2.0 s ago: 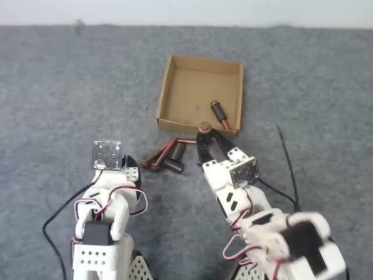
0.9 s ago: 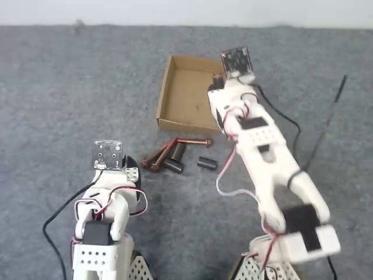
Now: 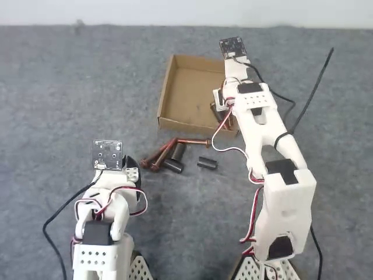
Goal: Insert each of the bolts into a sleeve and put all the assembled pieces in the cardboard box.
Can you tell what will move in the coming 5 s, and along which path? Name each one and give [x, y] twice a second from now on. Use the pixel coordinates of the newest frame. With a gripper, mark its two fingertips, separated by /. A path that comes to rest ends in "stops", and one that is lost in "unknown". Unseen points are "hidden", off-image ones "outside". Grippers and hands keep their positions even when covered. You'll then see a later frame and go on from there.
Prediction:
right gripper: [220, 103]/[235, 100] [222, 99]/[238, 96] [205, 120]/[221, 116] [189, 142]/[203, 136] [180, 152]/[194, 146] [176, 153]/[191, 148] [174, 153]/[188, 150] [174, 152]/[186, 150] [177, 152]/[189, 150] [225, 148]/[236, 147] [286, 154]/[297, 156]

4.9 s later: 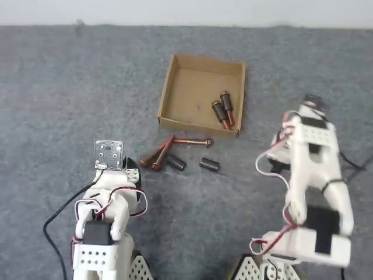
left gripper: [122, 159]/[127, 157] [112, 154]/[117, 153] [105, 140]/[111, 139] [150, 146]/[156, 149] [187, 149]/[193, 156] [190, 140]/[199, 151] [191, 139]/[198, 151] [191, 137]/[197, 152] [190, 141]/[195, 150] [189, 142]/[195, 150] [190, 140]/[199, 150]
right gripper: [284, 150]/[295, 151] [294, 170]/[305, 173] [304, 186]/[315, 190] [305, 188]/[316, 192] [305, 189]/[316, 193] [305, 188]/[316, 192] stops

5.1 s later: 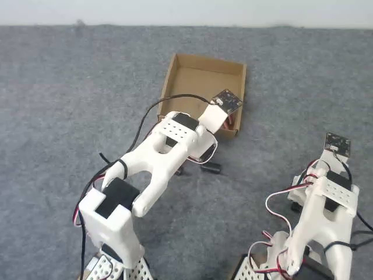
black sleeve: hidden hidden hidden hidden hidden hidden hidden hidden [245, 82] [232, 89] [223, 108]
black sleeve: [173, 168] [173, 168] [171, 170] [167, 180] stops
left gripper: [190, 139]/[200, 150] [191, 138]/[199, 148] [192, 141]/[196, 147] [188, 138]/[194, 142] [132, 128]/[139, 129] [94, 160]/[101, 158] [85, 176]/[91, 173] [85, 171]/[91, 168] [82, 165]/[89, 163] stops
right gripper: [302, 188]/[313, 191] [302, 188]/[313, 191] [302, 188]/[313, 191] [302, 188]/[313, 191] [302, 188]/[313, 191] [295, 181]/[307, 184] [271, 154]/[284, 154] [250, 110]/[263, 108] [238, 79]/[252, 76] [224, 82]/[239, 79] [215, 95]/[230, 92]

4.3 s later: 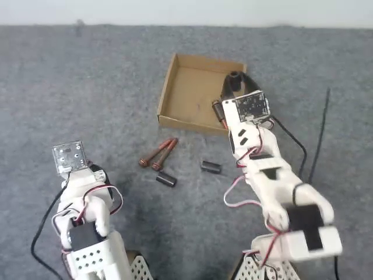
black sleeve: [235, 81] [227, 100] [218, 119] [211, 134] hidden hidden hidden hidden hidden hidden hidden
black sleeve: [211, 167] [211, 167] [211, 167] [208, 166] [195, 162] stops
right gripper: [228, 77]/[242, 73] [218, 90]/[234, 87] [209, 103]/[226, 101] [202, 115]/[217, 114] [202, 125]/[208, 123] [203, 129]/[208, 127] [203, 130]/[207, 128] [205, 139]/[210, 137] [206, 151]/[212, 148] [205, 162]/[212, 156] [202, 164]/[210, 158]

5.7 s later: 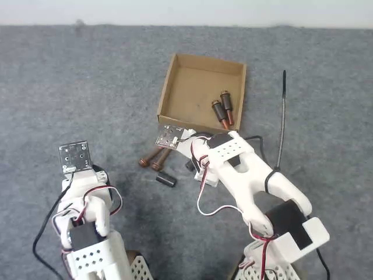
black sleeve: [167, 180] [165, 176] [164, 171] [165, 168] [166, 172] stops
black sleeve: [195, 162] [188, 154] [184, 148] stops
right gripper: [198, 169]/[206, 160] [202, 156]/[210, 149] [203, 140]/[212, 135] [205, 140]/[214, 135] [212, 164]/[221, 159] [217, 179]/[226, 173] [216, 172]/[226, 166] [211, 163]/[223, 156] [209, 175]/[222, 168] [210, 180]/[223, 173] [214, 178]/[228, 171]

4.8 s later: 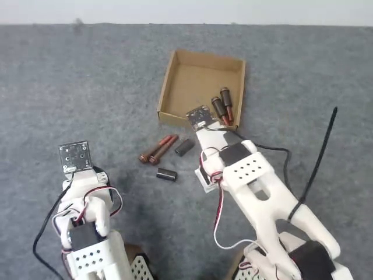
black sleeve: hidden hidden hidden hidden hidden hidden hidden [221, 65] [211, 91] [201, 117] [197, 142]
right gripper: [212, 176]/[226, 169] [216, 181]/[230, 174] [219, 184]/[232, 178] [219, 182]/[230, 177] [230, 162]/[242, 157] [229, 117]/[241, 112] [218, 81]/[230, 77] [214, 64]/[228, 60] [203, 89]/[217, 85] [194, 115]/[208, 111] [190, 141]/[203, 136]

